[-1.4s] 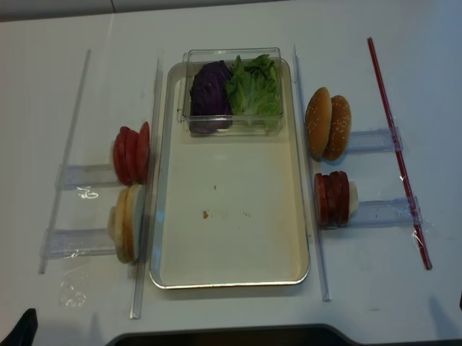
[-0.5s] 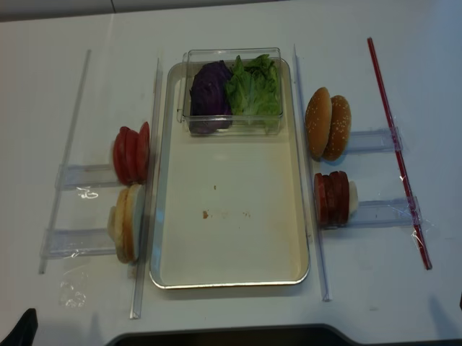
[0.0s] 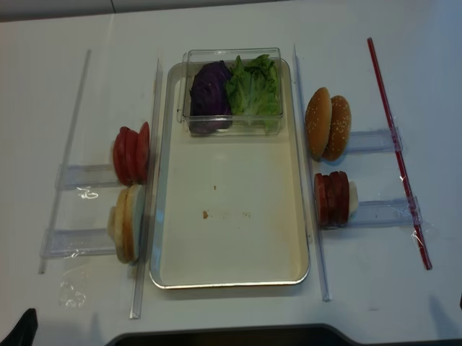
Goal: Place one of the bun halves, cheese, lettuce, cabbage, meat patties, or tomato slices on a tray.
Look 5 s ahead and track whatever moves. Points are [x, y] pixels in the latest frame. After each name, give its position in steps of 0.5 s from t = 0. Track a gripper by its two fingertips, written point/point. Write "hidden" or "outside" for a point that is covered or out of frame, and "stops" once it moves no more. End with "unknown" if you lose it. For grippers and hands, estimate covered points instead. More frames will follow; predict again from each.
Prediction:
left gripper: [30, 309]/[35, 310] [34, 295]/[39, 296] [38, 281]/[43, 283] [45, 264]/[51, 266] [76, 232]/[82, 235] [100, 195]/[106, 192] [100, 200]/[131, 189] [126, 184]/[150, 187] [126, 189]/[155, 193] [126, 190]/[159, 194] [125, 203]/[157, 208]

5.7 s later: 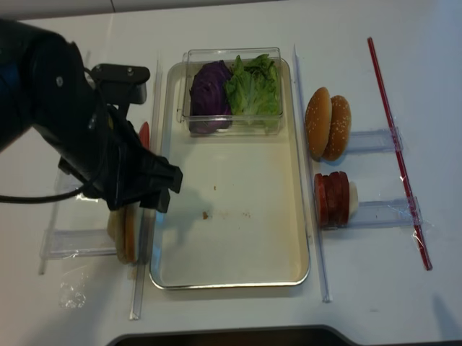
plain bun half: [134, 224] [136, 225] [133, 225] [134, 227] [135, 227] [134, 227] [134, 221] [141, 209] [162, 194] [199, 182] [231, 182]
plain bun half: [123, 226] [123, 227] [119, 229] [117, 230] [117, 230] [118, 230] [122, 228] [129, 225] [139, 222] stops
left gripper: [129, 208]/[162, 212] [130, 211]/[165, 215] [124, 216]/[160, 220] [124, 225]/[157, 229] [124, 230]/[154, 235] [124, 230]/[144, 232] [126, 222]/[140, 224] [131, 208]/[147, 210] [150, 194]/[165, 197] [186, 183]/[201, 185] [219, 183]/[233, 184]

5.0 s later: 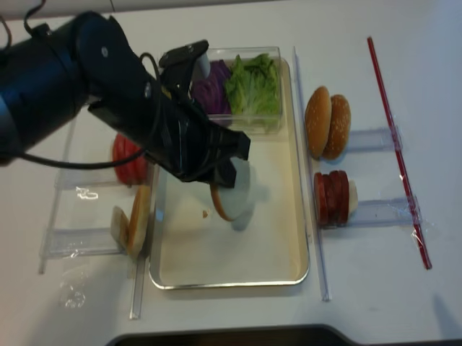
plain bun half: [230, 185] [239, 177] [240, 190] [240, 193] [238, 195] [236, 196] [240, 192] [240, 197] stops
left gripper: [218, 185]/[232, 186] [225, 183]/[239, 181] [226, 195]/[240, 193] [225, 198]/[241, 194] [221, 200]/[242, 193] [218, 202]/[244, 191] [217, 188]/[243, 178] [205, 184]/[231, 180] [161, 164]/[186, 168] [112, 154]/[134, 157] [74, 191]/[93, 177]

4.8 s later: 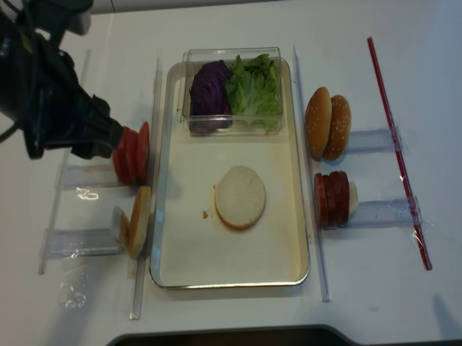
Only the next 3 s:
left gripper: [87, 157]/[110, 155] [59, 227]/[74, 200] [30, 297]/[38, 245] [22, 334]/[29, 300] [34, 345]/[41, 329] [32, 345]/[39, 325] [31, 345]/[37, 320]

